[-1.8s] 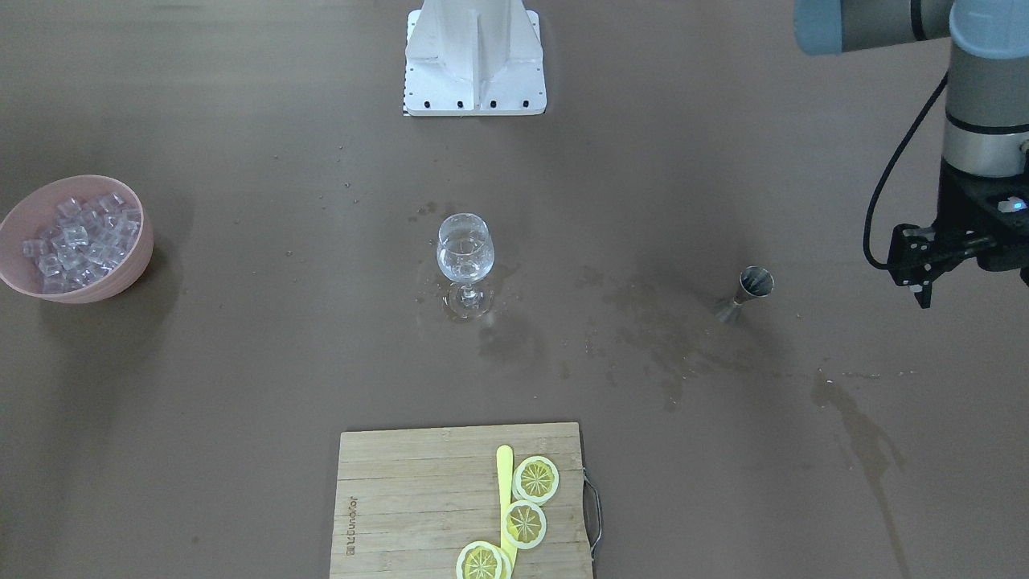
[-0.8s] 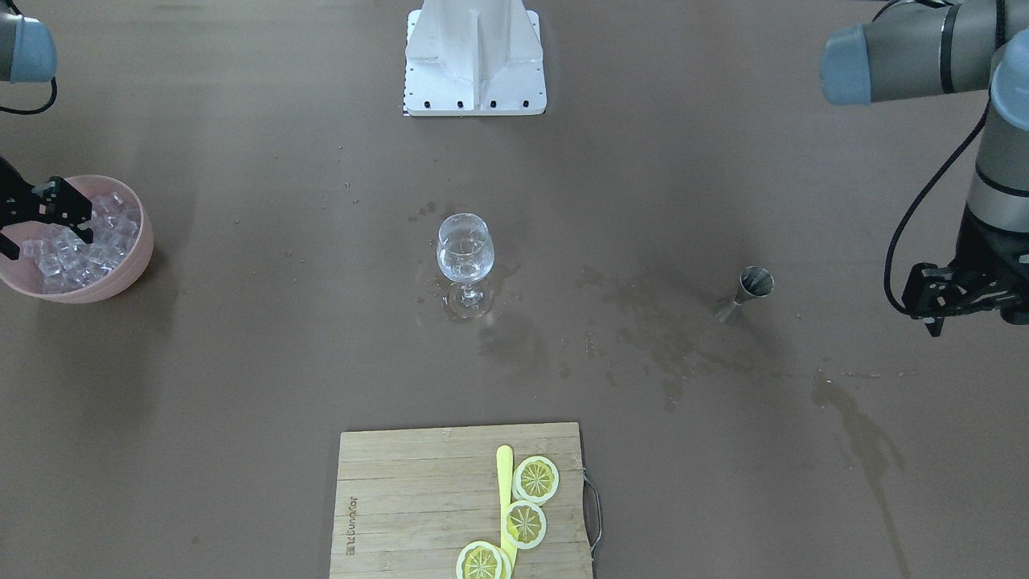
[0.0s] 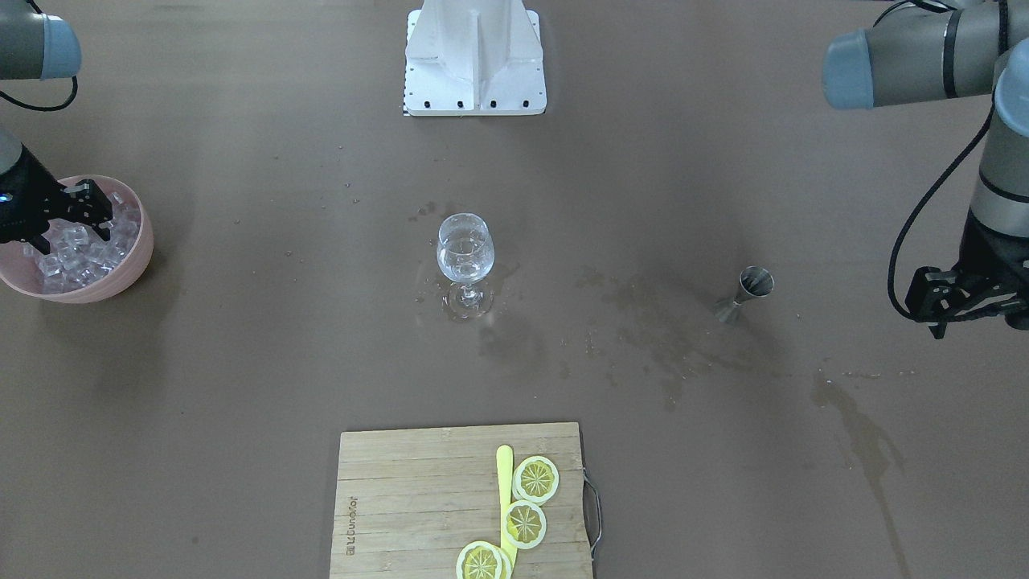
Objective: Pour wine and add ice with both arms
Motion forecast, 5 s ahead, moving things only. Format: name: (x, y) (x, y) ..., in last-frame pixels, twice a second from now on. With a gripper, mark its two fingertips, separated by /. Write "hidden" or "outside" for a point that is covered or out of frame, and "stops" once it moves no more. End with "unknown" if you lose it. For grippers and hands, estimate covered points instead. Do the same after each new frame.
clear ice cube: (77, 236) (77, 236) (82, 233) (95, 223) (150, 209) (255, 193) (322, 199) (390, 205) (454, 211) (456, 217) (461, 236)
robot's left gripper: outside/(939, 332) outside/(942, 332) outside/(943, 331) outside/(961, 333) outside/(1010, 326) outside/(1027, 302) outside stops
robot's right gripper: (114, 241)/(55, 255) (106, 244)/(65, 254) (99, 247)/(80, 251) (98, 230)/(78, 236) (161, 218)/(140, 224) (275, 204)/(255, 209) (358, 208)/(337, 213) (444, 225)/(425, 230) (472, 218)/(454, 223) (474, 219)/(453, 225) (488, 208)/(424, 226)

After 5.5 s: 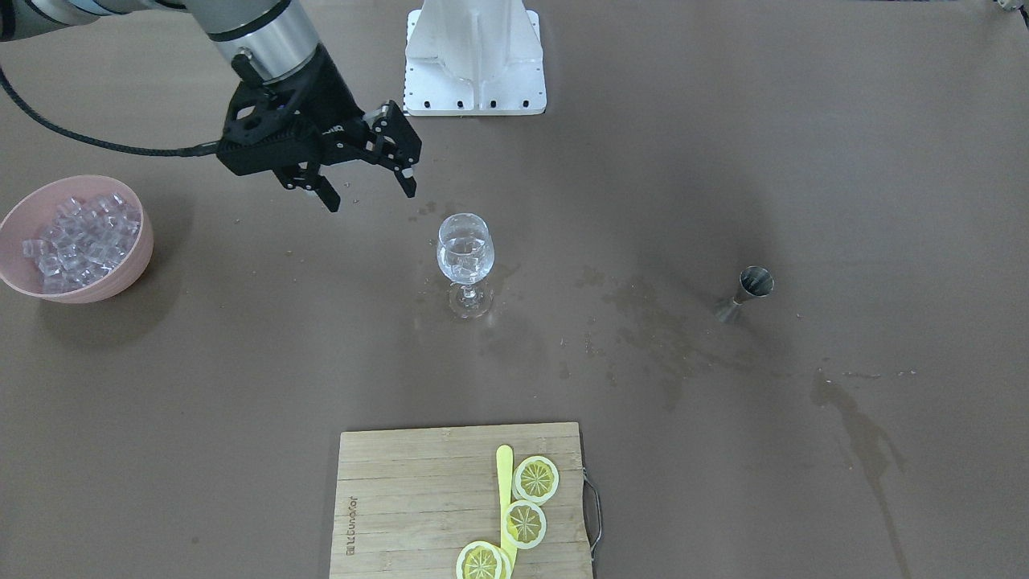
robot's right gripper: (416, 198)/(346, 212) (239, 218)/(164, 226) (62, 235)/outside outside outside outside outside outside stops

